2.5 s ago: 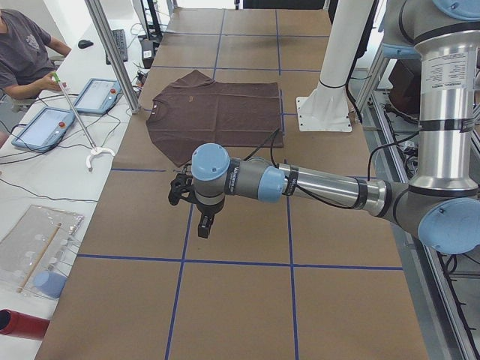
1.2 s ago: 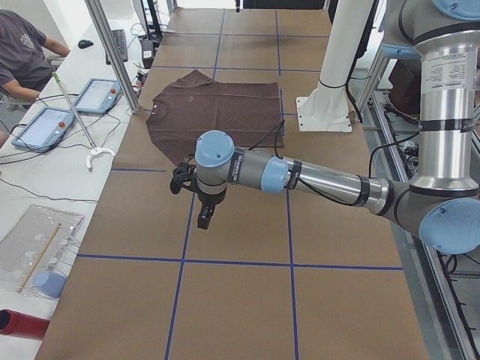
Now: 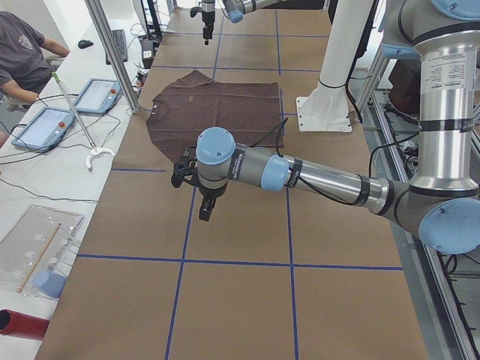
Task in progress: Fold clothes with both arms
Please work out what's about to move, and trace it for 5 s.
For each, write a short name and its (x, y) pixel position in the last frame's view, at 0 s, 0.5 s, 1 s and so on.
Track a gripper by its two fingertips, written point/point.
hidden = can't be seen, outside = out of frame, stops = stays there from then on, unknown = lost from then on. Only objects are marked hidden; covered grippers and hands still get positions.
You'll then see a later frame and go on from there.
robot's left gripper: (207, 215)/(215, 190) (207, 203)/(216, 179) (208, 199)/(217, 175) (208, 199)/(217, 175) (208, 199)/(217, 175) (208, 197)/(217, 173) (211, 192)/(220, 168) (212, 188)/(222, 164) (212, 188)/(222, 164) (213, 188)/(223, 164) (208, 170)/(216, 148)
robot's right gripper: (207, 46)/(211, 41) (196, 66)/(200, 61) (195, 72)/(199, 67) (196, 72)/(198, 70) (197, 71)/(197, 71) (193, 73)/(193, 73) (195, 85)/(195, 85) (192, 89)/(192, 89) (188, 90)/(188, 90) (185, 90)/(185, 90) (183, 86)/(188, 82)

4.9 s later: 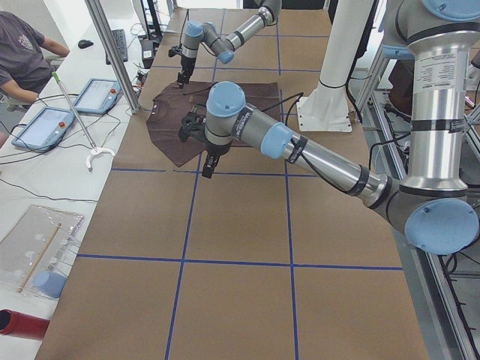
robot's left gripper: (208, 175)/(218, 152) (206, 145)/(211, 125) (195, 144)/(198, 127) (180, 158)/(182, 148) (178, 166)/(180, 159) (178, 168)/(180, 161) (179, 166)/(180, 162) (178, 159)/(178, 159) (176, 163)/(176, 162) (176, 168)/(177, 162) (176, 168)/(178, 162)
robot's right gripper: (182, 88)/(187, 85) (200, 66)/(206, 63) (216, 52)/(222, 51) (222, 47)/(227, 46) stops

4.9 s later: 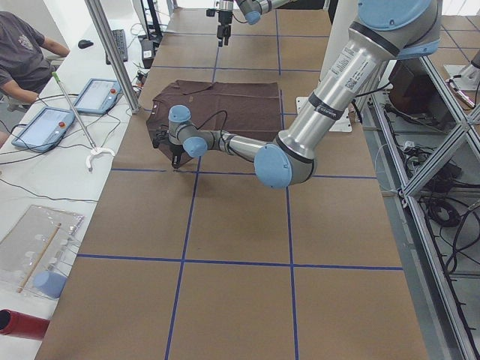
robot's left gripper: (176, 168)/(178, 162) (177, 168)/(179, 163) (179, 164)/(179, 163) (181, 150)/(181, 149) (181, 135)/(181, 135) (182, 130)/(182, 130) (183, 128)/(183, 128) (182, 129)/(182, 128) (182, 129)/(182, 127) (186, 126)/(186, 114) (206, 122)/(205, 109)
robot's right gripper: (221, 48)/(227, 46) (221, 48)/(227, 46) (221, 47)/(227, 46) (221, 48)/(227, 46) (221, 48)/(227, 46) (221, 48)/(227, 46) (221, 48)/(227, 46) (221, 48)/(227, 46) (221, 48)/(227, 46) (225, 49)/(231, 48) (250, 65)/(255, 62)

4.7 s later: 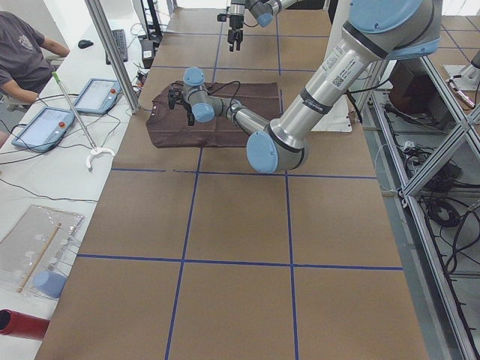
robot's left gripper: (191, 125)/(191, 113) (210, 120)/(210, 108) (219, 121)/(218, 107) (221, 121)/(220, 108) (221, 121)/(220, 107) (221, 121)/(220, 107) (222, 119)/(221, 105) (248, 124)/(245, 111) (275, 140)/(270, 129) (283, 147)/(279, 136) (283, 148)/(279, 139)
robot's right gripper: (232, 53)/(238, 51) (255, 72)/(260, 69) (266, 86)/(272, 82) (267, 85)/(274, 82) (271, 86)/(277, 82) (273, 86)/(277, 84) (275, 84)/(275, 84) (277, 80)/(277, 80) stops

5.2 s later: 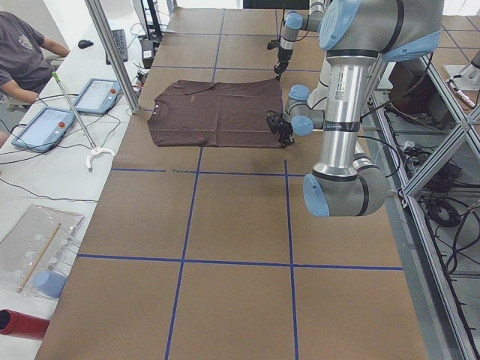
dark brown T-shirt: (218, 114) (221, 113) (223, 113) (219, 113) (216, 113) (210, 114) (204, 116) (199, 117) stops
robot's left gripper: (283, 148)/(279, 140) (283, 141)/(282, 141) (289, 131)/(289, 130) (291, 121)/(291, 121) (244, 122)/(244, 122) (204, 129)/(204, 129) (187, 138)/(187, 138) (178, 137)/(178, 137) (174, 135)/(174, 135) (174, 136)/(174, 136) (175, 135)/(175, 130)
robot's right gripper: (278, 80)/(278, 80) (277, 80)/(277, 80) (283, 74)/(283, 74) (280, 65)/(281, 65) (248, 67)/(249, 67) (216, 66)/(216, 66) (201, 74)/(202, 74) (197, 77)/(197, 77) (190, 73)/(190, 73) stops

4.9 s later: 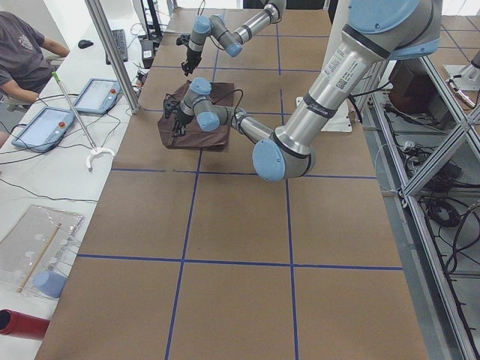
dark brown T-shirt: (197, 117) (197, 117) (197, 117) (197, 117) (197, 117) (199, 116) (201, 114) (225, 108) (249, 103) (267, 98) (267, 98)
robot's left gripper: (174, 136)/(174, 132) (180, 133)/(180, 126) (182, 131)/(181, 124) (182, 129)/(182, 122) (182, 129)/(182, 122) (182, 130)/(182, 124) (183, 131)/(182, 124) (187, 122)/(186, 115) (195, 117)/(195, 109) (211, 116)/(210, 107) (250, 127)/(247, 118)
robot's right gripper: (187, 76)/(191, 74) (209, 81)/(214, 78) (226, 84)/(232, 81) (231, 87)/(237, 83) (233, 87)/(237, 85) (235, 86)/(235, 86) (241, 82)/(241, 82) (279, 79)/(279, 79) (317, 79)/(318, 78) (303, 80)/(308, 75) (269, 71)/(278, 68)

